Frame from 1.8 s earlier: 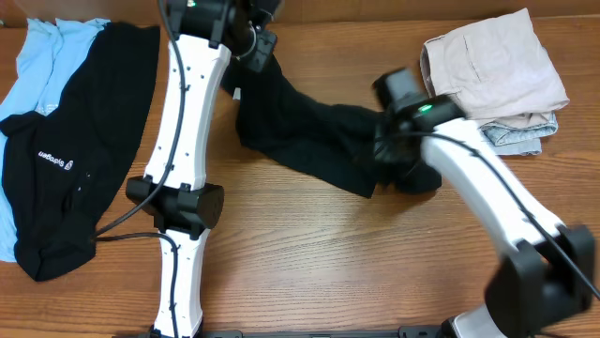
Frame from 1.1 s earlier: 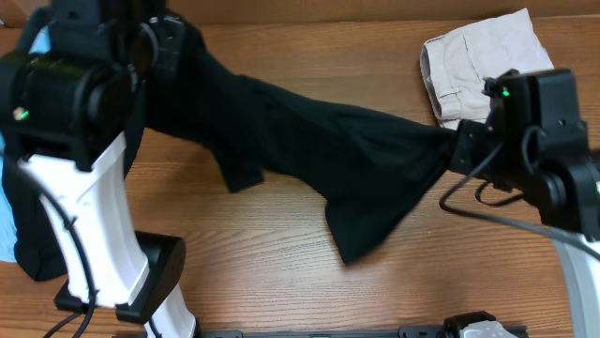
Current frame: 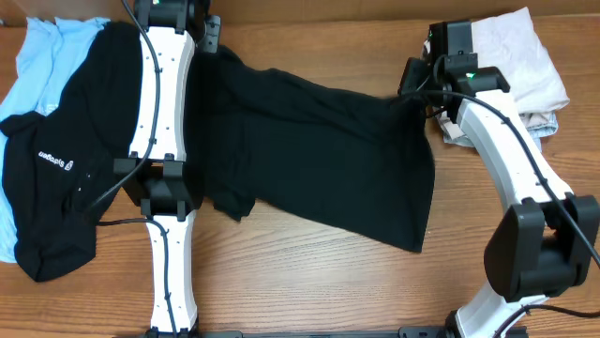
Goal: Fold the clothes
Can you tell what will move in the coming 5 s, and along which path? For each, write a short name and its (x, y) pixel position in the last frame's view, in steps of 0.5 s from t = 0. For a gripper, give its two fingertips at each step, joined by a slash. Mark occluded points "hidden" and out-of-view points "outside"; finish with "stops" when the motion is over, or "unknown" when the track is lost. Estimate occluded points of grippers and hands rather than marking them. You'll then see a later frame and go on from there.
black t-shirt: (300, 150) (300, 150) (300, 150) (300, 150) (300, 150) (300, 150) (300, 150) (300, 148) (300, 146) (304, 112) (311, 66)
robot's left gripper: (180, 35)/(207, 39) (144, 16)/(203, 22) (144, 56)/(207, 54) (178, 171)/(226, 165) (213, 213)/(247, 207) (222, 205)/(227, 204) (225, 196)/(225, 196) (227, 189)/(227, 189) (226, 185)/(226, 185) (181, 105)/(182, 104) outside
robot's right gripper: (406, 79)/(426, 84) (422, 83)/(469, 97) (443, 156)/(494, 183) (415, 189)/(458, 216) (413, 192)/(455, 219) (413, 192)/(455, 219) (405, 214)/(439, 237) (402, 243)/(426, 262) (409, 239)/(414, 243) (433, 164)/(433, 164) outside

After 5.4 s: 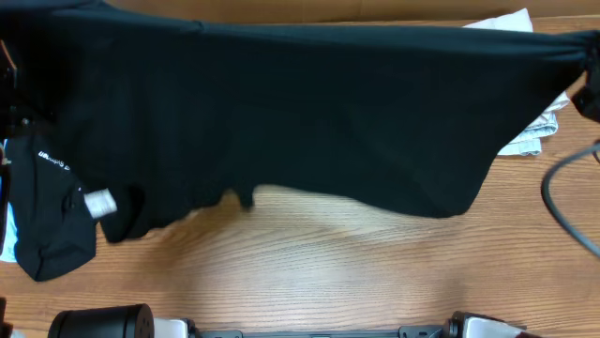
black t-shirt: (281, 113) (272, 89) (256, 25) (255, 20) (267, 65) (287, 82) (292, 110) (297, 137) (300, 150) (300, 139) (300, 134)
robot's left gripper: outside outside outside (104, 18)/(105, 18) (123, 60)/(123, 60) (144, 143)/(144, 143) (164, 200)/(164, 200) (189, 227)/(189, 227) (170, 220)/(171, 220) (175, 180)/(175, 180) (179, 158)/(180, 158)
robot's right gripper: (595, 47)/(595, 47) outside outside (430, 7)/(430, 7) (436, 71)/(436, 71) (456, 115)/(456, 115) (447, 210)/(448, 210) (442, 237)/(442, 237) (442, 227)/(442, 227) (436, 181)/(436, 181) (426, 158)/(428, 159)

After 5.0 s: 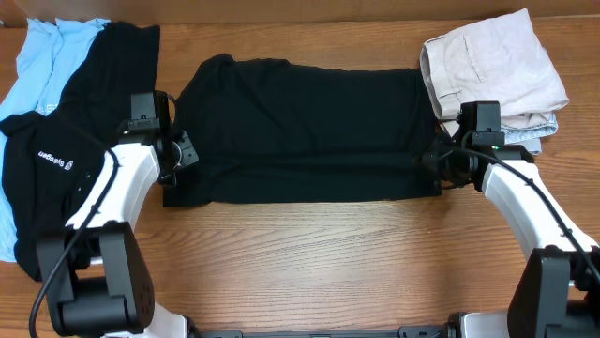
black t-shirt: (300, 134) (299, 133) (298, 131) (298, 131) (294, 133) (287, 136) (283, 144) (295, 168) (296, 172) stops
robot's left gripper: (179, 158)/(180, 158) (161, 150)/(195, 134) (143, 145)/(186, 127) (165, 194)/(198, 181) (169, 195)/(175, 193) (152, 201)/(153, 201) (157, 212)/(157, 212) (166, 245)/(166, 245) (153, 254)/(196, 234) (154, 109)/(197, 100) (243, 71)/(279, 82)
robot's right gripper: (426, 158)/(428, 159) (410, 136)/(440, 156) (422, 132)/(460, 157) (423, 169)/(451, 187) (421, 172)/(447, 189) (404, 184)/(425, 195) (411, 193)/(411, 193) (440, 227)/(440, 227) (435, 210)/(458, 229) (432, 139)/(463, 156) (418, 135)/(451, 150)

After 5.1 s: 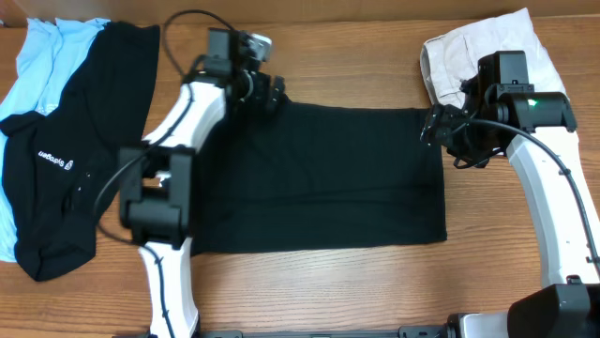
robot's left gripper: (249, 75)/(284, 87) (254, 80)/(275, 88) (257, 83)/(283, 94) (266, 87)/(277, 92) (273, 94)/(277, 96) (259, 71)/(260, 71) (243, 131)/(243, 131) (239, 165)/(247, 166) (237, 158)/(248, 159) (223, 106)/(267, 111) (229, 105)/(270, 116)
robot's right gripper: (418, 136)/(451, 151) (418, 139)/(451, 153) (418, 138)/(451, 152) (418, 137)/(451, 152) (419, 137)/(452, 151) (419, 134)/(453, 149) (419, 134)/(453, 149) (415, 89)/(447, 99) (378, 96)/(407, 101) (373, 99)/(393, 101) (381, 97)/(382, 98)

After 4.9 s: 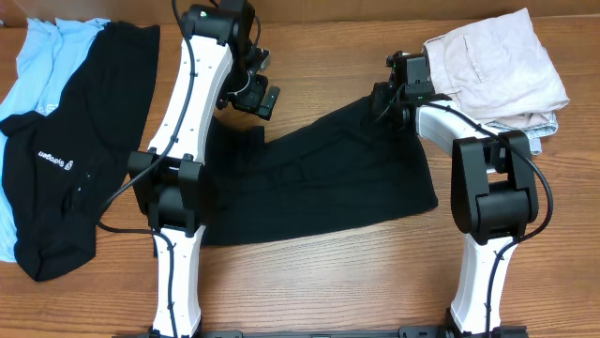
black t-shirt: (295, 177) (295, 177) (295, 177) (295, 177) (295, 177) (295, 177) (292, 170) (287, 160) (288, 161) (289, 167) (289, 180)
robot's left gripper: (228, 105)/(269, 115) (231, 113)/(271, 123) (231, 112)/(271, 122) (240, 125)/(273, 132) (250, 115)/(271, 120) (260, 127)/(261, 128) (251, 84)/(251, 84) (216, 36)/(216, 36) (204, 50)/(204, 50) (190, 85)/(191, 85) (199, 159)/(200, 159)
robot's right gripper: (379, 97)/(382, 97) (391, 101)/(392, 101) (396, 94)/(396, 94) (396, 95)/(396, 95) (396, 95)/(396, 95) (396, 97)/(396, 97) (396, 97)/(396, 97) (406, 91)/(406, 91) (419, 109)/(419, 109) (418, 129)/(418, 129) (423, 140)/(423, 140)

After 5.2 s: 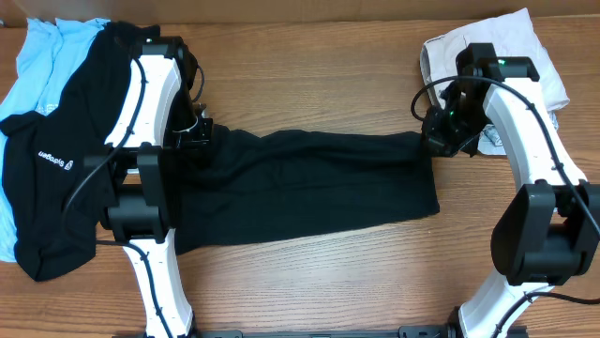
black t-shirt: (289, 186) (289, 187) (289, 188) (289, 188) (289, 188) (297, 186) (283, 185) (277, 187) stops
robot's left gripper: (198, 167)/(198, 167) (188, 184)/(210, 183) (180, 179)/(222, 178) (166, 91)/(212, 92) (159, 74)/(208, 74) (159, 71)/(208, 72) (159, 68)/(207, 69) (159, 67)/(207, 68) (160, 70)/(208, 71) (170, 103)/(216, 103) (198, 148)/(236, 148)
robot's right gripper: (425, 155)/(425, 155) (420, 175)/(440, 183) (416, 161)/(451, 175) (415, 174)/(437, 182) (427, 186)/(427, 186) (446, 158)/(446, 158) (345, 152)/(345, 152) (309, 166)/(309, 166) (284, 176)/(308, 176) (315, 172)/(350, 172) (358, 160)/(393, 167)

